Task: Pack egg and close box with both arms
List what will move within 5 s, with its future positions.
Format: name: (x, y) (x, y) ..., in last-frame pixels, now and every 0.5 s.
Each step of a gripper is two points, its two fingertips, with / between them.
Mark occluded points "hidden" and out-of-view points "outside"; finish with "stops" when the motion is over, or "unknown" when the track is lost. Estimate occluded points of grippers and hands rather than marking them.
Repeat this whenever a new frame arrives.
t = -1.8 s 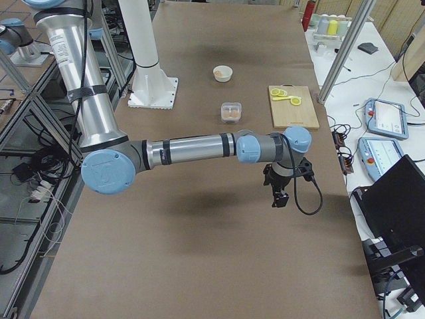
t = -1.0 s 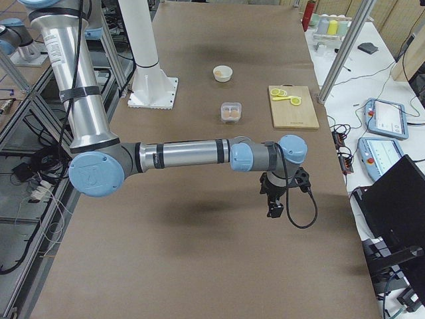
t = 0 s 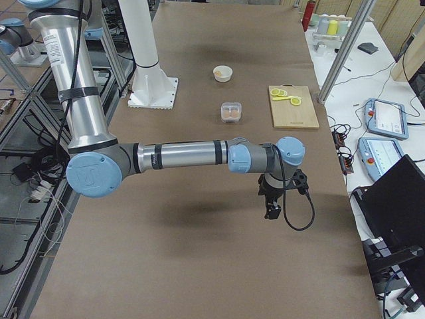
robot's left gripper: outside outside outside (248, 1)/(249, 7) (245, 18)/(247, 23) (236, 36)/(242, 42) (227, 51)/(237, 56) (226, 53)/(236, 58) (227, 52)/(235, 57) (227, 55)/(235, 59) (222, 62)/(229, 65)
robot's right gripper: (260, 196)/(267, 217) (260, 196)/(267, 217) (260, 196)/(267, 217) (261, 194)/(267, 214) (261, 189)/(267, 210) (260, 188)/(267, 208) stops

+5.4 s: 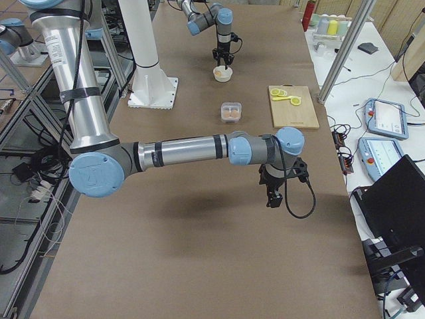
brown egg: (218, 74) (218, 74) (218, 74) (218, 74) (218, 74) (218, 73) (219, 73) (219, 73) (221, 70) (227, 65) (235, 68)
robot's left gripper: (216, 66)/(223, 69) (213, 69)/(221, 72) (214, 69)/(221, 73) (213, 70)/(221, 74) (212, 71)/(220, 75) (212, 72)/(220, 75) (212, 73)/(219, 76) (213, 74)/(218, 76) (216, 70)/(221, 73) (222, 61)/(224, 65) (232, 68)/(229, 71)

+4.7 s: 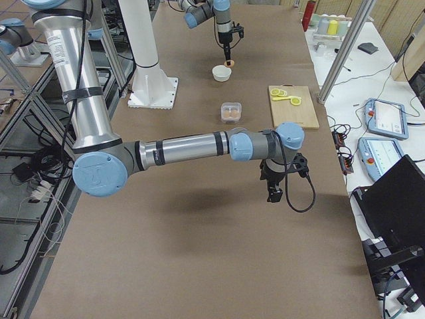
brown egg: (229, 63) (237, 71) (239, 78) (238, 86) (236, 93) (234, 98) (232, 99) (231, 101) (229, 104) (228, 107) (227, 108)
robot's left gripper: (225, 61)/(226, 65) (236, 71)/(232, 74) (241, 76)/(235, 79) (236, 87)/(230, 90) (234, 91)/(228, 95) (234, 96)/(229, 100) (231, 99)/(225, 102) (230, 99)/(224, 102) (230, 100)/(224, 103) (232, 98)/(221, 103) (233, 97)/(220, 102)
robot's right gripper: (262, 181)/(269, 201) (261, 180)/(268, 199) (261, 179)/(267, 199) (261, 178)/(267, 197) (261, 176)/(267, 195) (261, 175)/(267, 195) (261, 175)/(266, 195) (261, 175)/(266, 195) (261, 175)/(266, 194) stops

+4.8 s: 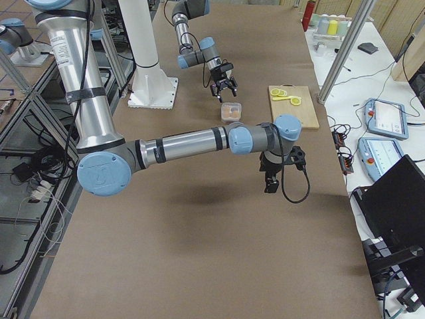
robot's left gripper: (233, 97)/(220, 102) (235, 95)/(223, 101) (253, 72)/(243, 80) (261, 39)/(257, 47) (260, 16)/(259, 22) (256, 7)/(258, 13) (255, 6)/(257, 11) (256, 4)/(258, 9) (256, 1)/(258, 6) outside/(256, 1) outside
robot's right gripper: (261, 172)/(266, 192) (262, 169)/(267, 189) (265, 160)/(270, 179) (266, 144)/(270, 160) (250, 129)/(252, 137) (238, 120)/(238, 120) (230, 109)/(230, 109) (230, 99)/(230, 99) (244, 102)/(244, 102) (259, 129)/(260, 130) (257, 157)/(259, 172)

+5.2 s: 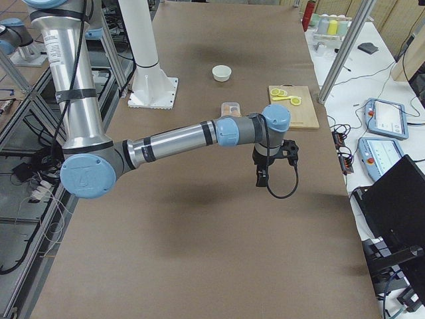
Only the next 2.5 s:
robot's right gripper: (256, 169)/(258, 189) (253, 189)/(253, 211) (251, 195)/(253, 217) stops

